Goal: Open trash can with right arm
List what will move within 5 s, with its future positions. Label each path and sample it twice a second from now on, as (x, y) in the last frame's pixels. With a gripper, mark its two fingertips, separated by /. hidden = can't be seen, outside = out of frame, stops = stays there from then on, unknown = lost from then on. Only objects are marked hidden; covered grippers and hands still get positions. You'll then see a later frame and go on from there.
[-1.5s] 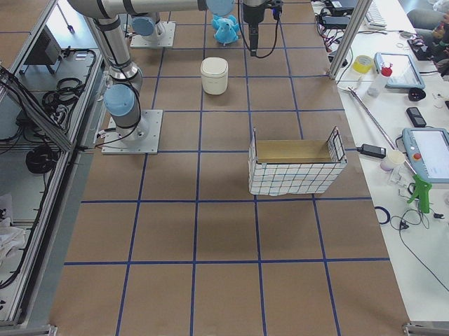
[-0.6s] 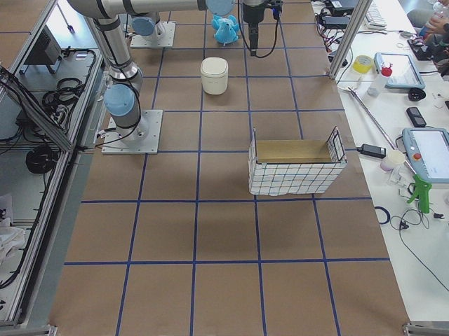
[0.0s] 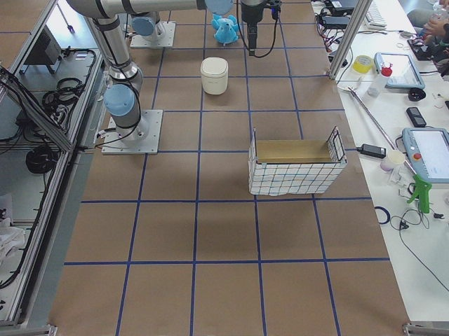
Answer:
robot's right gripper: (251, 42)/(252, 55) (248, 42)/(248, 56) (243, 36)/(242, 51) (231, 33)/(229, 43) (216, 49)/(216, 50) (211, 60)/(211, 60) (211, 63)/(211, 63) (211, 66)/(211, 66) (211, 67)/(211, 67) (214, 51)/(214, 51) (224, 39)/(222, 43)

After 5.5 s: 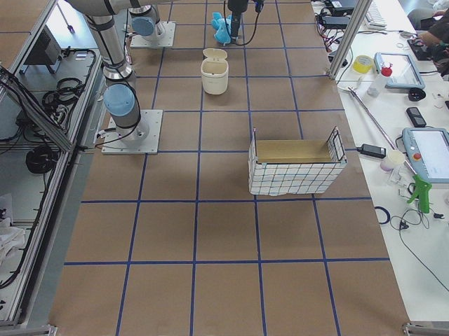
robot's right gripper: (234, 31)/(232, 43) (240, 38)/(240, 51) (245, 39)/(246, 53) (249, 41)/(249, 54) (249, 44)/(248, 58) (249, 43)/(248, 57) (254, 41)/(253, 55) (255, 42)/(254, 56) (247, 39)/(247, 54) (245, 42)/(244, 56) (244, 41)/(243, 56)

